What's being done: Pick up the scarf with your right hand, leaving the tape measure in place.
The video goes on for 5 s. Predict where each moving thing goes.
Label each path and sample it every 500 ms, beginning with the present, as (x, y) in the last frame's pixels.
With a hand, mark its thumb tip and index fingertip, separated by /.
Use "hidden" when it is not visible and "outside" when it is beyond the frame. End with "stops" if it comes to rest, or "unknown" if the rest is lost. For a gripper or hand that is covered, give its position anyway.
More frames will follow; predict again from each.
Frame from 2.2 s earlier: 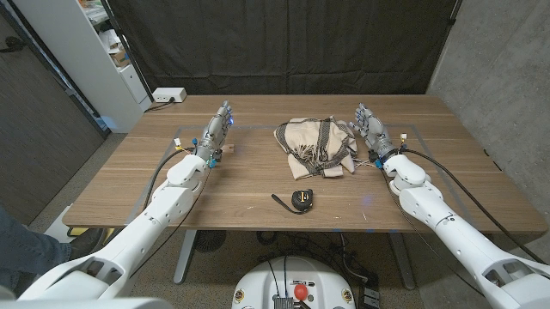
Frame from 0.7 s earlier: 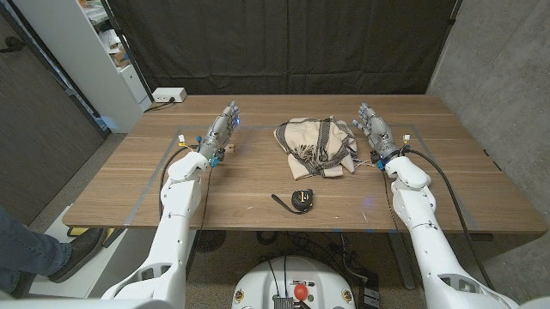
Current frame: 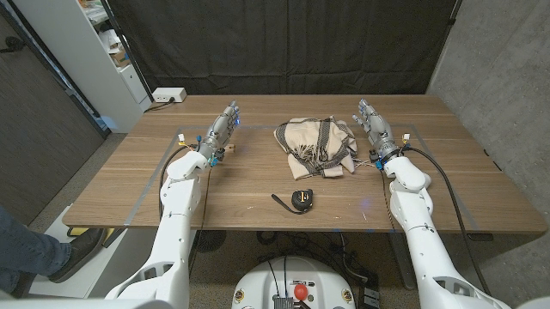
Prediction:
right hand: (353, 117)/(363, 100) (352, 113)/(361, 98) (351, 108)/(360, 93) (351, 104)/(359, 88) (351, 101)/(358, 84) (351, 97)/(357, 80) (351, 90)/(355, 78) (346, 89)/(352, 76) (342, 89)/(349, 73) (339, 90)/(348, 71) (334, 92)/(343, 70)

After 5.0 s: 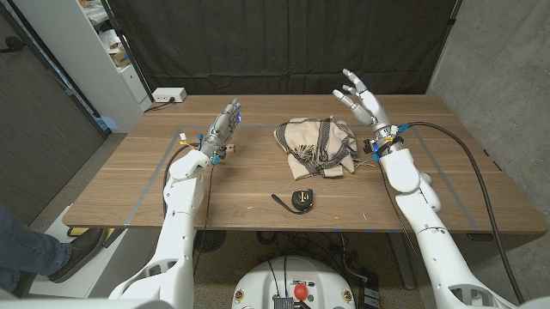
right hand: (334, 92)/(344, 70) (327, 94)/(336, 70) (320, 96)/(328, 71) (315, 99)/(323, 72) (312, 102)/(319, 74) (308, 105)/(314, 78) (305, 108)/(311, 80) (302, 110)/(308, 81) (300, 114)/(306, 84) (298, 117)/(304, 87) (296, 121)/(303, 91)

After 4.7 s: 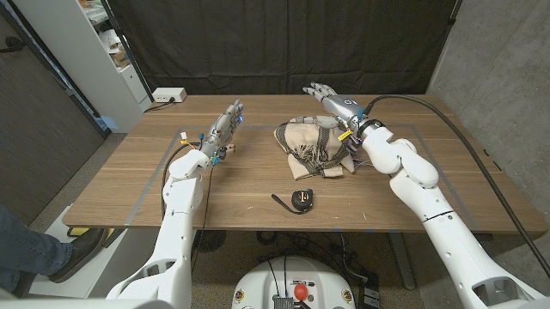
right hand: (297, 119)/(303, 88) (295, 122)/(303, 92) (294, 124)/(302, 96) (293, 127)/(302, 99) (293, 129)/(302, 102) (293, 132)/(302, 105) (295, 134)/(304, 109) (297, 137)/(307, 113) (299, 139)/(309, 116) (300, 141)/(311, 119) (302, 143)/(312, 122)

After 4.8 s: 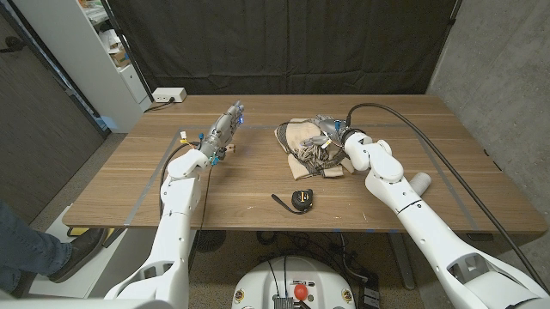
right hand: (302, 142)/(312, 121) (302, 145)/(312, 123) (303, 147)/(312, 125) (303, 148)/(313, 127) (303, 150)/(314, 129) (304, 151)/(314, 131) (305, 152)/(313, 132) (307, 152)/(312, 133) (309, 151)/(312, 135) (312, 149)/(312, 136) (315, 149)/(313, 137)

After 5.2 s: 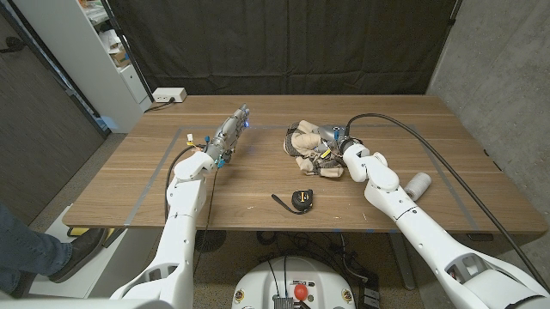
beige plaid scarf: (316, 150) (316, 151) (317, 151) (319, 150) (320, 150) (321, 148) (321, 145) (321, 140) (321, 136) (320, 131) (320, 124)
right hand: (315, 149)/(314, 137) (316, 149)/(314, 137) (317, 147)/(315, 136) (319, 144)/(317, 134) (320, 142)/(318, 131) (321, 138)/(319, 127) (322, 133)/(320, 122) (323, 128)/(321, 116) (324, 123)/(322, 110) (326, 117)/(322, 103) (326, 110)/(322, 95)

